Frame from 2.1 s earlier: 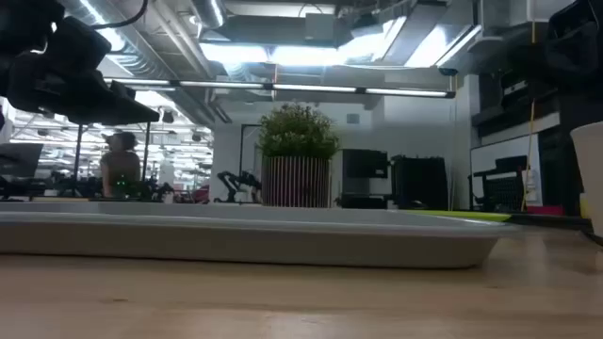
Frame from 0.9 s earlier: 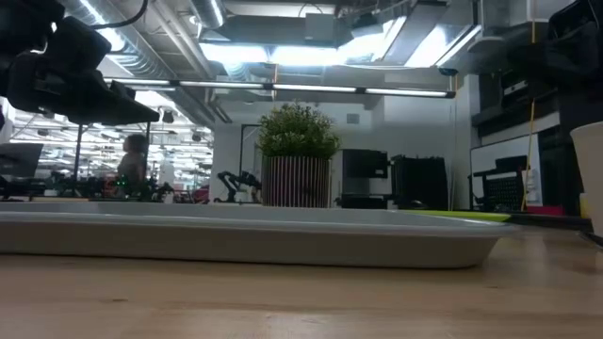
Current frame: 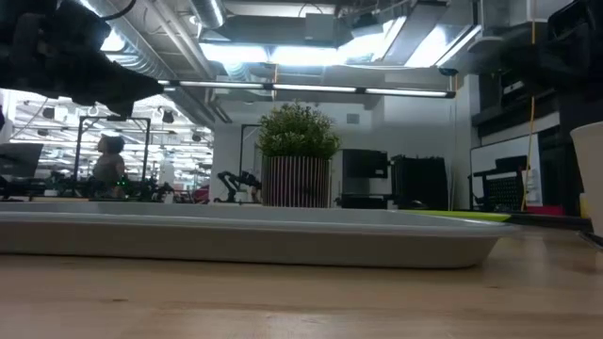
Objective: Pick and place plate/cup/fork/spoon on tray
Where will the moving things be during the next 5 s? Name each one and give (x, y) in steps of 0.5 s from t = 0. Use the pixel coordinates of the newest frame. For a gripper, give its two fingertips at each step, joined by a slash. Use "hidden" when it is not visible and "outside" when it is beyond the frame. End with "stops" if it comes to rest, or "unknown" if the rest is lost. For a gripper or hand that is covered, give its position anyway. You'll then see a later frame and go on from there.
right gripper: (499, 56)/(505, 60) (529, 12)/(534, 17) outside outside outside outside outside outside outside outside (598, 108)/(601, 108)

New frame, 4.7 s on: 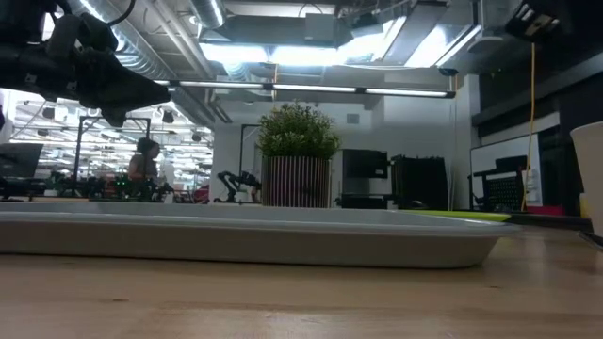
beige paper cup: (601, 182) (601, 182) (601, 182) (601, 182) (601, 181) (559, 114) (403, 19) (362, 70) (354, 157) (360, 172) (364, 185)
right gripper: outside (598, 108)/(601, 108) (595, 127)/(601, 127) (591, 147)/(601, 145) (592, 159)/(601, 158) (556, 82)/(567, 81) outside outside (367, 137)/(376, 140) (373, 150)/(383, 151) (389, 158)/(400, 158)

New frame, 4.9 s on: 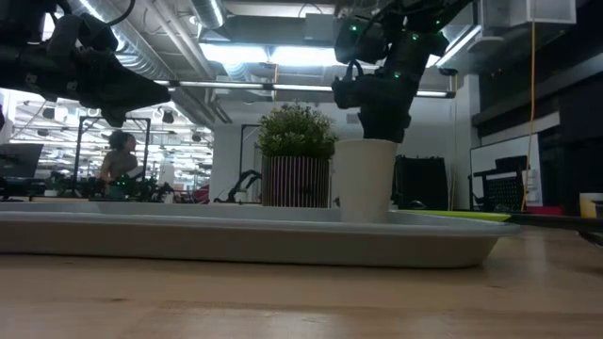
right gripper: (378, 160)/(388, 160) (435, 149)/(445, 149) (492, 138)/(502, 138) (516, 145)/(528, 146) (488, 179)/(508, 181) (465, 207)/(492, 210) (462, 213)/(492, 213) (465, 216)/(486, 216) (466, 218)/(482, 217) (464, 217)/(481, 213) (461, 217)/(477, 213)

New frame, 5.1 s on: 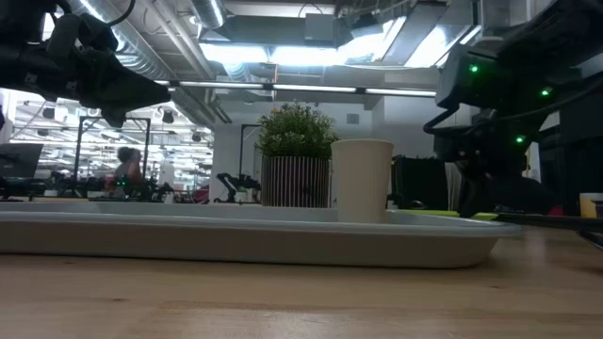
lime green plate: (436, 217) (433, 217) (434, 215) (439, 196) (426, 130) (354, 48) (262, 16) (180, 14) (143, 53) (168, 133) (174, 179)
right gripper: (461, 217)/(477, 213) (455, 217)/(470, 214) (450, 215)/(461, 213) (448, 191)/(456, 187) (434, 113)/(442, 108) (380, 29)/(387, 26) (314, 0)/(320, 0) (273, 0)/(279, 0) (261, 14)/(265, 8) (266, 101)/(269, 93) (266, 166)/(267, 156)

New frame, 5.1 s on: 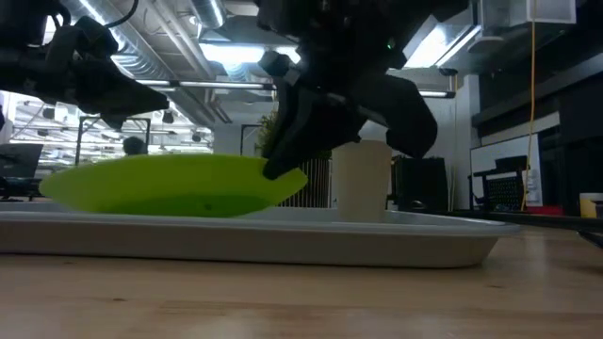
lime green plate: (173, 186) (165, 214) stops
left gripper: (170, 103)/(165, 106) (170, 103)/(165, 106) (170, 103)/(165, 107) (170, 105)/(165, 109) (170, 107)/(166, 111) (170, 111)/(165, 115) (169, 117)/(164, 120) stops
right gripper: (266, 176)/(266, 166) (256, 167)/(248, 156) (273, 165)/(264, 154) (359, 152)/(352, 141) (444, 138)/(440, 128) (480, 132)/(476, 122) (481, 130)/(477, 122) (483, 132)/(479, 125) (484, 134)/(481, 126) outside outside

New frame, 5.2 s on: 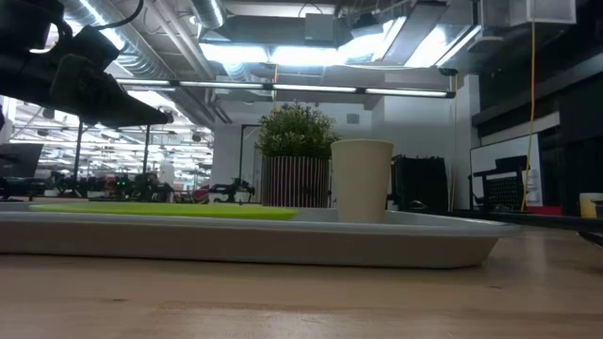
fork with peach handle: hidden hidden hidden hidden hidden hidden (601, 126) (523, 126) (436, 201) (427, 214) (421, 214)
right gripper: outside outside outside outside outside outside (601, 128)/(601, 126) (457, 132)/(473, 130) (394, 197)/(409, 195) (392, 209)/(409, 208) (389, 208)/(411, 208)

